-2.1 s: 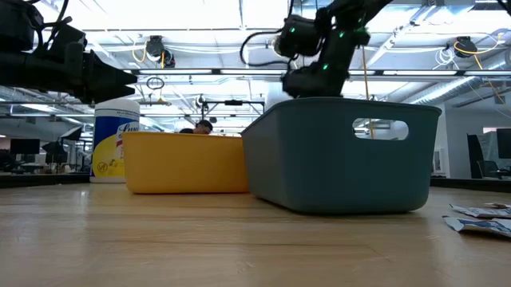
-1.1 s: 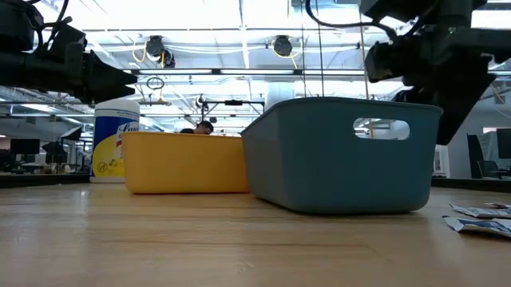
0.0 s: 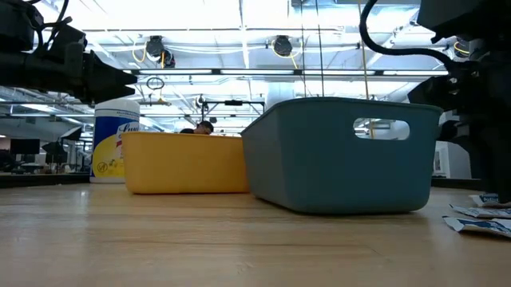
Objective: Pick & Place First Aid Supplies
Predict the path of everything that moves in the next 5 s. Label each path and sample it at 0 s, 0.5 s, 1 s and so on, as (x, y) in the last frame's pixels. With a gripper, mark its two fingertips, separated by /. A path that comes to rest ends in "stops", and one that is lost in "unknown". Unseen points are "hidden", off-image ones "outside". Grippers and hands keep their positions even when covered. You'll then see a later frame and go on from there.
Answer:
small white and blue sachet: (497, 201) (445, 163) (393, 125) hidden hidden hidden hidden hidden hidden hidden hidden
robot's right gripper: (501, 204)/(494, 203) (468, 147)/(467, 147) (383, 117)/(383, 117) (313, 123)/(313, 123) (307, 148)/(307, 148) (304, 132)/(305, 135) (345, 116)/(355, 121) (478, 122)/(476, 126) outside outside outside

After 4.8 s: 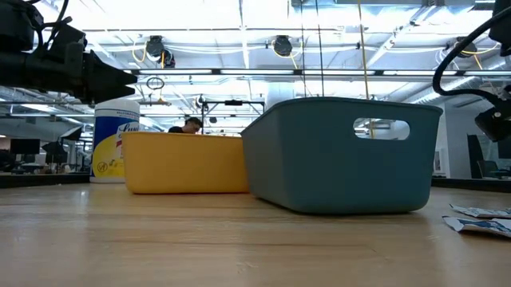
robot's right gripper: outside outside (493, 125)/(493, 125) (374, 113)/(374, 113) (321, 128)/(321, 128) (317, 165)/(316, 165) (302, 135)/(305, 141) (302, 134)/(327, 140) (412, 128)/(435, 132) outside outside

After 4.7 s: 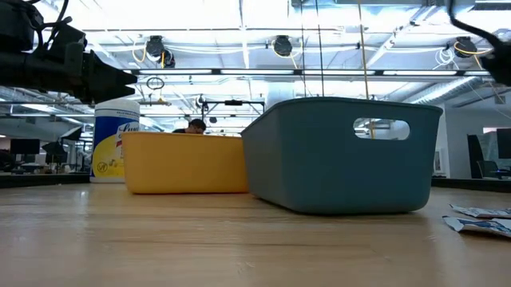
white first aid packet: hidden hidden hidden hidden hidden (415, 97) (329, 93) hidden hidden hidden hidden
robot's right gripper: outside outside outside outside outside (405, 94)/(405, 94) (323, 96)/(323, 96) (331, 160)/(331, 160) (328, 168)/(333, 169) (305, 116)/(329, 123) (375, 105)/(402, 110)

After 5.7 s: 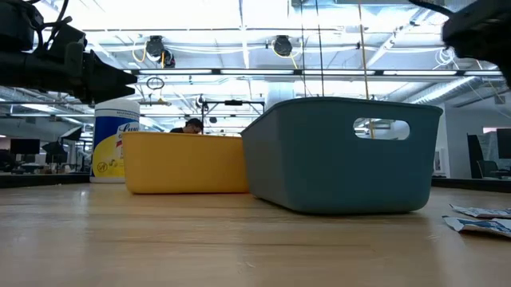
robot's right gripper: outside outside outside outside (501, 142)/(501, 142) (390, 117)/(390, 117) (335, 114)/(335, 114) (330, 159)/(330, 159) (320, 167)/(326, 167) (289, 114)/(300, 124) (376, 96)/(366, 112)

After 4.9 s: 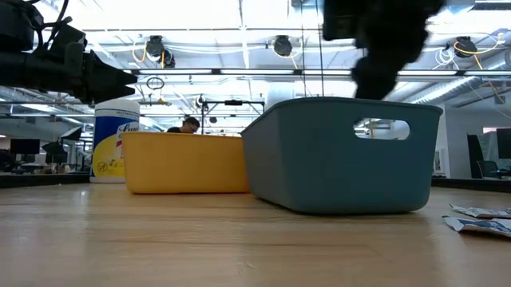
small white and blue sachet: (485, 212) (485, 212) (485, 212) (491, 209) (497, 207) (499, 167) (444, 134) hidden hidden hidden hidden
robot's right gripper: (351, 98)/(347, 113) (440, 92)/(415, 112) outside/(476, 144) outside/(472, 191) (508, 204)/(499, 203) (506, 154)/(505, 154) (434, 122)/(434, 122) (349, 111)/(349, 111) (299, 133)/(299, 133) (297, 155)/(297, 155) (302, 153)/(315, 156)

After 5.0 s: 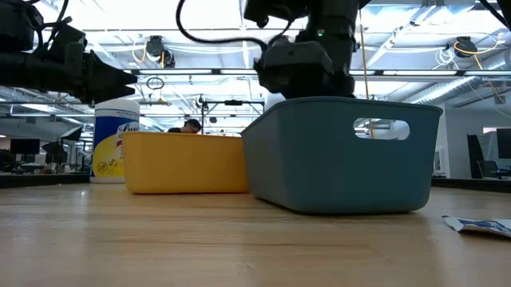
white first aid packet: hidden hidden hidden hidden hidden hidden hidden (458, 99) (369, 95) hidden hidden
robot's right gripper: (302, 153)/(315, 156) (349, 127)/(366, 131) (470, 107)/(483, 113) outside outside outside outside (493, 96)/(493, 96) (349, 90)/(349, 90) (318, 145)/(318, 145) (307, 143)/(318, 145)

